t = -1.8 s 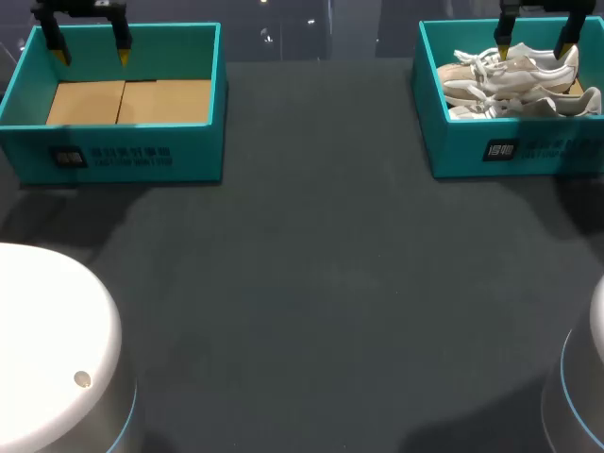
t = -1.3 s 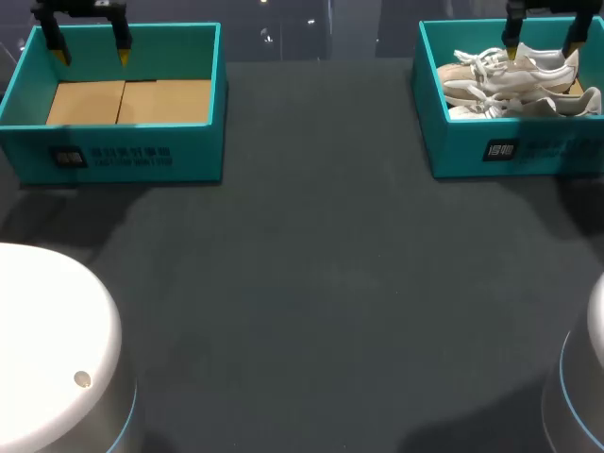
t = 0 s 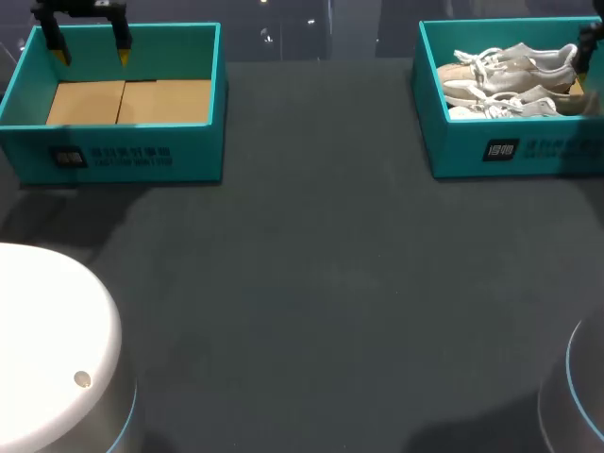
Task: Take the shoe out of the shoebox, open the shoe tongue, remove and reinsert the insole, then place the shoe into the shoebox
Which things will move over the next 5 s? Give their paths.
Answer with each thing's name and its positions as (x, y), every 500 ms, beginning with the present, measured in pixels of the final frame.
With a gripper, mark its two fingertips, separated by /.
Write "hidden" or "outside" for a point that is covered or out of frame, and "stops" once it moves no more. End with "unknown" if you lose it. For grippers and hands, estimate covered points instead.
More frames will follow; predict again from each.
white sneaker: (524, 118) (524, 118) (524, 118) (524, 118) (524, 118) (523, 110) (523, 110) (524, 111) (524, 107) (524, 102) (525, 91)
robot's right gripper: (580, 83)/outside (583, 93)/outside (580, 103)/outside (575, 114)/outside (576, 120)/(602, 118) (588, 122)/(593, 122) (586, 122)/(594, 121) (583, 125)/(600, 123) (587, 127)/(596, 126) (591, 118)/(597, 117) (600, 98)/outside

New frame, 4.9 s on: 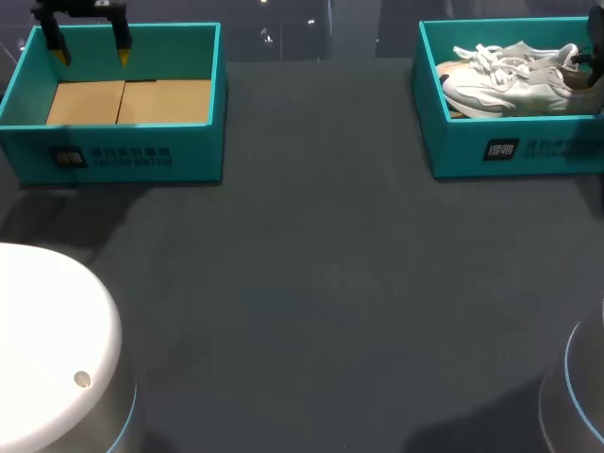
white sneaker: (524, 93) (528, 86) (538, 77) (547, 53) (542, 42) (510, 60) (495, 73) (464, 91) (408, 152) (374, 207) (351, 252)
robot's right gripper: (598, 103)/outside outside outside outside outside outside (592, 71)/(601, 68) (563, 84)/(572, 81) (507, 143)/(516, 140) (470, 203)/(478, 201) (445, 239)/(453, 238)

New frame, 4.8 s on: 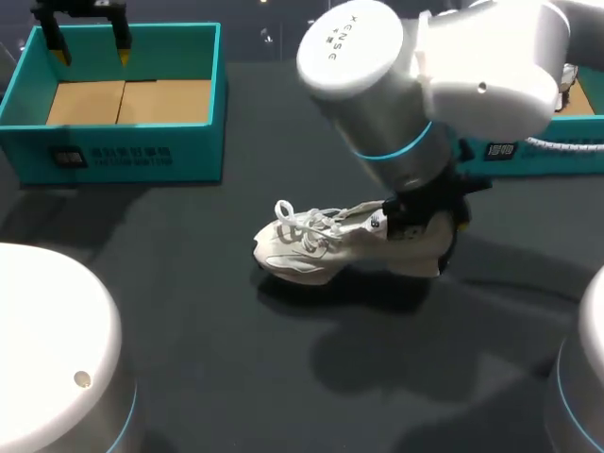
white sneaker: (355, 244) (343, 268) (331, 280) (324, 290) stops
robot's right gripper: (449, 233)/(457, 231) (435, 257)/(443, 255) (421, 274)/(429, 273) (414, 282)/(422, 280) (409, 287)/(416, 286) (400, 291)/(423, 286) (394, 272)/(447, 262) (411, 245)/(466, 228) (445, 237)/(490, 219) (466, 242)/(488, 218) (486, 250)/(492, 223)

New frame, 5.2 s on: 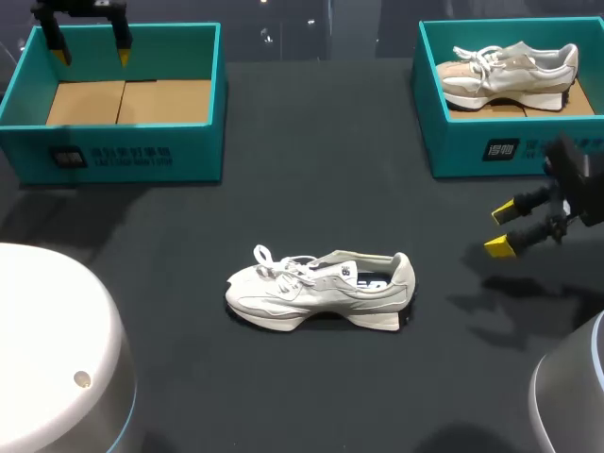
robot's right gripper: (487, 253)/(494, 225) (501, 288)/(500, 248) (499, 296)/(498, 254) (492, 313)/(493, 270) (483, 317)/(486, 274) (452, 317)/(459, 275) (417, 314)/(425, 273) (397, 319)/(406, 278) (384, 319)/(391, 278) (372, 320)/(377, 279) (373, 319)/(376, 280)

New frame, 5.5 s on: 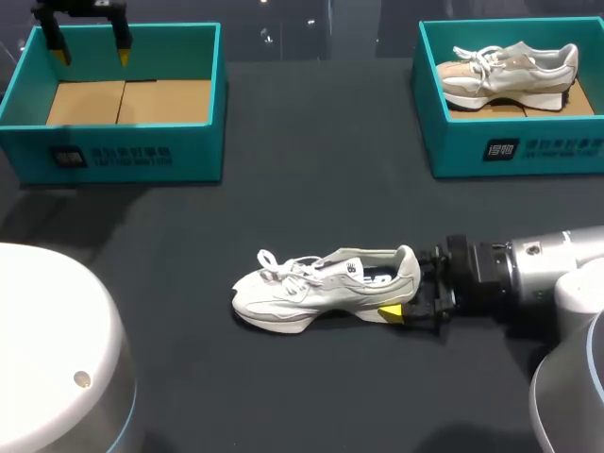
robot's left gripper: (72, 64)/(122, 63) (72, 64)/(122, 63) (103, 78)/(156, 73) (155, 128)/(211, 122) (213, 182)/(272, 177) (232, 194)/(291, 190) (253, 214)/(313, 210) (293, 235)/(350, 234) (314, 253)/(369, 255) (318, 264)/(369, 268) (315, 268)/(360, 276)

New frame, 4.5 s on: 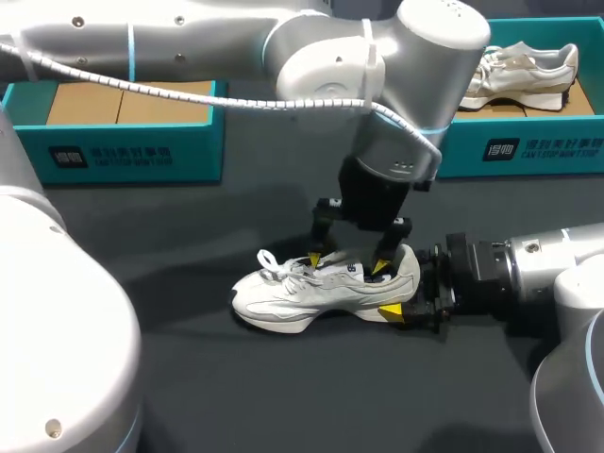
robot's left gripper: (318, 264)/(369, 268) (315, 268)/(360, 276) (322, 266)/(345, 272) (336, 266)/(338, 266) (312, 263)/(315, 264) (271, 270)/(273, 270) (257, 282)/(264, 282) (235, 286)/(265, 284) (245, 262)/(278, 261) (278, 217)/(302, 222) (308, 207)/(309, 207)

